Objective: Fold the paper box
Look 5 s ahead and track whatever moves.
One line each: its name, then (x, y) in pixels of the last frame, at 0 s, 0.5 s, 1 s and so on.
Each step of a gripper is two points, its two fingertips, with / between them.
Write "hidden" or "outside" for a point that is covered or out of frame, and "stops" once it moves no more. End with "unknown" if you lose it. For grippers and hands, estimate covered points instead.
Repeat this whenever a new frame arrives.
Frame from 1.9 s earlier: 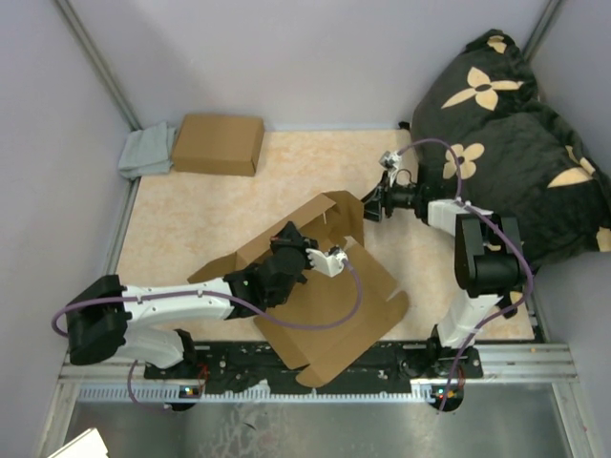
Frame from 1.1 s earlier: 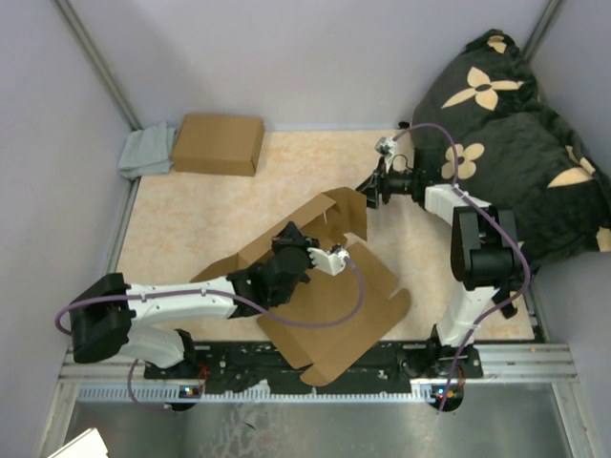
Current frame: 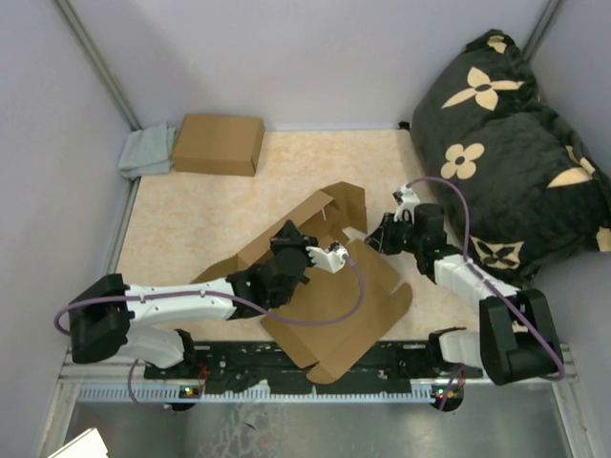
brown cardboard box with flaps: (319, 280) (316, 284) (313, 288) (313, 290) (316, 288) (322, 252) (323, 239) (320, 247) (317, 259) stops
robot's left gripper: (291, 222)/(291, 222) (286, 221)/(286, 221) (287, 229)/(287, 229) (288, 235)/(288, 235) (287, 229)/(287, 229) (293, 195)/(293, 195) (302, 177)/(302, 177) (298, 190)/(298, 190) (302, 198)/(302, 198) stops
robot's right gripper: (366, 239)/(369, 239) (363, 252)/(366, 252) (362, 248)/(365, 249) (363, 241)/(367, 242) (366, 237)/(373, 237) (380, 232)/(387, 234) (371, 213)/(377, 215) (368, 210)/(372, 212) (369, 210)/(373, 212) (372, 189)/(378, 192) (359, 188)/(363, 189)

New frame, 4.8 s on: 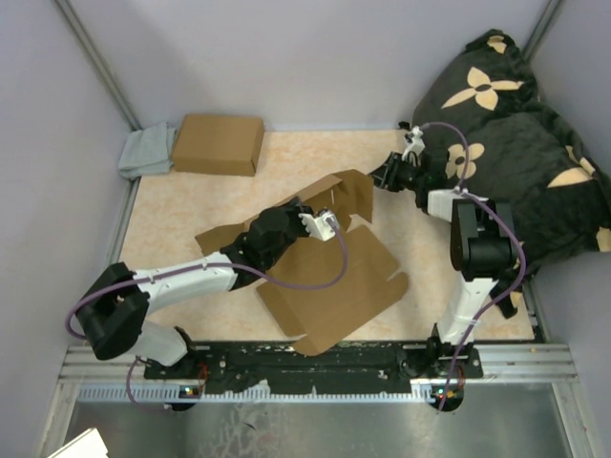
brown cardboard box with flaps: (316, 260) (316, 264) (316, 267) (316, 268) (317, 269) (319, 269) (322, 271) (324, 272) (323, 276) (321, 281) (321, 281)
robot's left gripper: (299, 199)/(299, 199) (299, 198)/(299, 198) (301, 201)/(301, 201) (303, 204)/(303, 204) (305, 207)/(305, 207) (306, 208)/(306, 208) (306, 209)/(311, 220) (301, 194)/(319, 212) (290, 169)/(305, 175) (295, 195)/(307, 201) (301, 198)/(312, 204)
robot's right gripper: (364, 178)/(369, 179) (357, 193)/(361, 192) (348, 199)/(353, 197) (347, 208)/(353, 204) (338, 209)/(344, 203) (337, 204)/(339, 202) (340, 203)/(340, 202) (349, 206)/(349, 206) (357, 220)/(358, 220) (355, 225)/(362, 224) (349, 232)/(357, 229)

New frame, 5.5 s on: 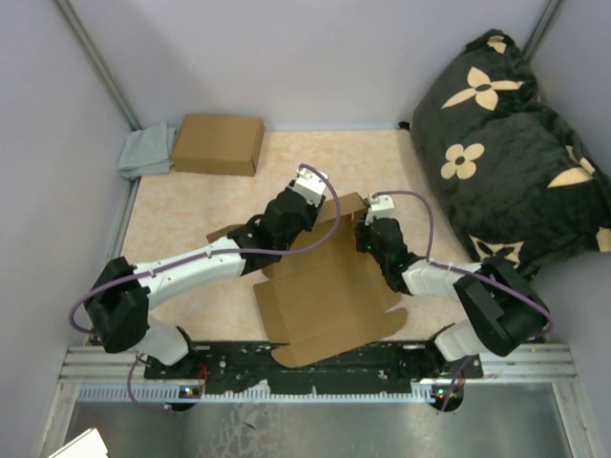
brown cardboard box with flaps: (320, 279) (322, 277) (320, 274) (331, 262) (337, 266) (339, 268) (339, 268) (339, 266) (336, 263) (331, 255) (328, 253)
robot's left gripper: (305, 197)/(316, 203) (300, 199)/(311, 204) (281, 188)/(301, 196) (218, 171)/(243, 167) (224, 184)/(243, 178) (237, 191)/(252, 189) (248, 211)/(257, 212) (276, 234)/(286, 238) (268, 222)/(281, 226) (253, 227)/(263, 227) (265, 261)/(271, 262)
robot's right gripper: (358, 227)/(358, 227) (355, 226)/(365, 225) (362, 220)/(362, 220) (386, 221)/(386, 221) (393, 224)/(393, 224) (391, 224)/(391, 224) (387, 220)/(387, 220) (385, 220)/(385, 220) (385, 221)/(385, 221) (382, 212)/(382, 212) (382, 212)/(382, 212)

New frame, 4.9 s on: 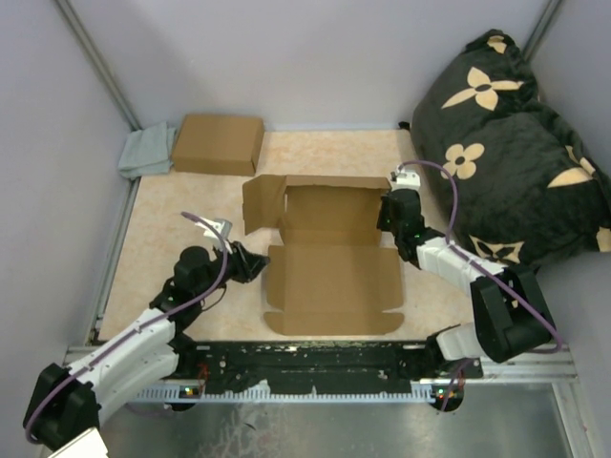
brown cardboard box with flaps: (328, 253) (327, 254) (329, 253) (328, 257) (327, 258) (328, 259) (328, 262) (329, 265) (331, 266) (329, 264) (326, 261)
robot's left gripper: (264, 257)/(269, 258) (267, 272)/(271, 273) (272, 280)/(276, 280) (277, 272)/(282, 273) (253, 242)/(262, 242) (211, 172)/(228, 168) (223, 193)/(233, 188) (249, 204)/(256, 204) (266, 220)/(275, 223) (277, 223)/(287, 226) (278, 213)/(291, 215)

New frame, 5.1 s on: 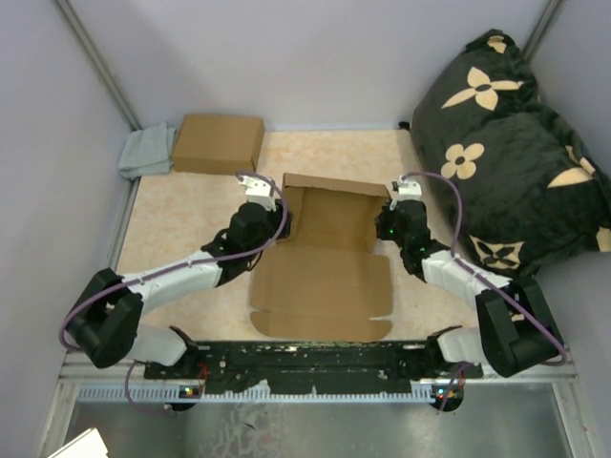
brown cardboard box with flaps: (326, 260) (324, 265) (323, 268) (323, 265) (324, 265) (324, 265) (323, 265) (323, 265) (323, 265) (313, 261) (297, 256)
robot's left gripper: (278, 212)/(291, 214) (278, 214)/(278, 214) (269, 224)/(276, 222) (267, 223)/(284, 221) (254, 228)/(271, 228) (241, 223)/(258, 223) (223, 223)/(241, 222) (207, 226)/(225, 224) (203, 233)/(221, 231) stops
robot's right gripper: (377, 219)/(377, 219) (377, 222)/(377, 222) (375, 224)/(375, 224) (375, 223)/(376, 223) (370, 227)/(384, 229) (372, 220)/(389, 223) (369, 205)/(386, 202) (334, 195)/(347, 183) (305, 197)/(315, 181) (303, 184)/(307, 178) (347, 175)/(348, 174)

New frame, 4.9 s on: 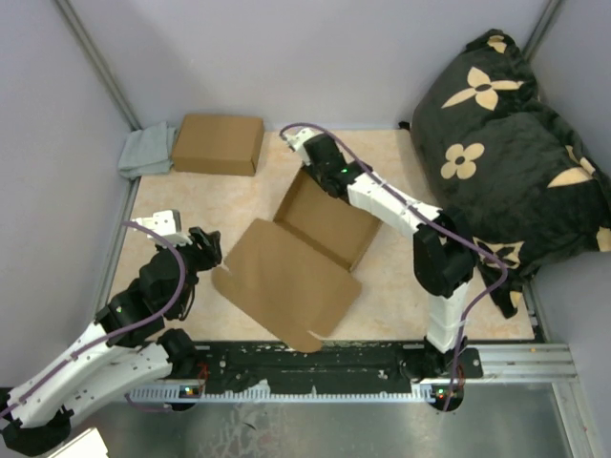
brown cardboard box with flaps: (302, 257) (286, 255) (276, 254) (276, 255) (276, 255) (276, 255) (277, 255) (291, 236) (318, 241) stops
robot's left gripper: (199, 235)/(218, 232) (201, 235)/(218, 233) (201, 236)/(219, 233) (201, 236)/(219, 233) (202, 237)/(220, 234) (204, 238)/(222, 235) (204, 238)/(222, 235) (207, 238)/(225, 235) (234, 249)/(255, 246) (218, 217)/(236, 208) (242, 214)/(258, 206)
robot's right gripper: (330, 175)/(331, 173) (360, 223)/(366, 221) (327, 266)/(351, 261) (320, 226)/(346, 218) (324, 203)/(343, 197) (321, 219)/(336, 209) (320, 224)/(331, 217) (347, 246)/(348, 246) (365, 274)/(373, 275) (356, 236)/(386, 243) (364, 221)/(391, 230)

